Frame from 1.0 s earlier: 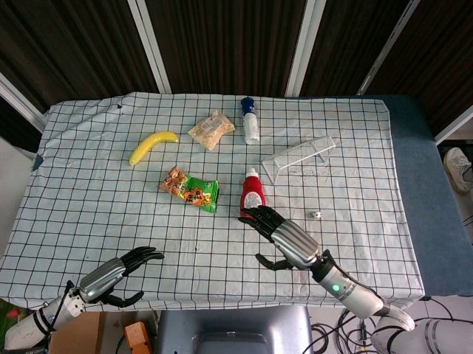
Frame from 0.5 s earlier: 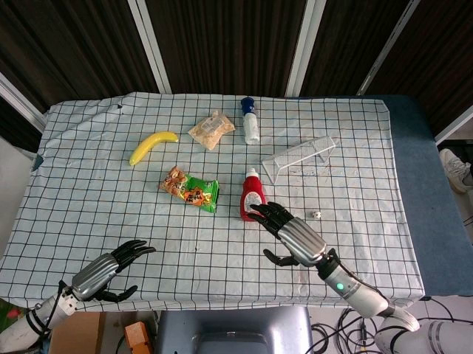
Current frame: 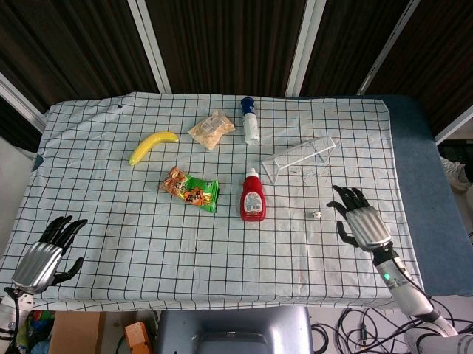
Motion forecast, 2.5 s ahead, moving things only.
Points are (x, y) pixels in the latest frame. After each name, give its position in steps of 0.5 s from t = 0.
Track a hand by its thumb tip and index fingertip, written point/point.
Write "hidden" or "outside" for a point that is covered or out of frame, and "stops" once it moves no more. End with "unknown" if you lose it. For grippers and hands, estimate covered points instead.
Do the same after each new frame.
small soccer ball: (316, 215) (316, 215) (311, 207) (298, 186) (286, 161) (284, 158)
left robot hand: (82, 258)/(87, 221) (82, 260)/(86, 222) (81, 260)/(85, 222) (79, 261)/(83, 223) (75, 261)/(78, 223) (62, 263)/(63, 223)
right robot hand: (338, 221)/(327, 205) (338, 224)/(331, 222) (331, 223)/(324, 212) (332, 215)/(327, 186) (345, 220)/(349, 181) (372, 255)/(372, 214)

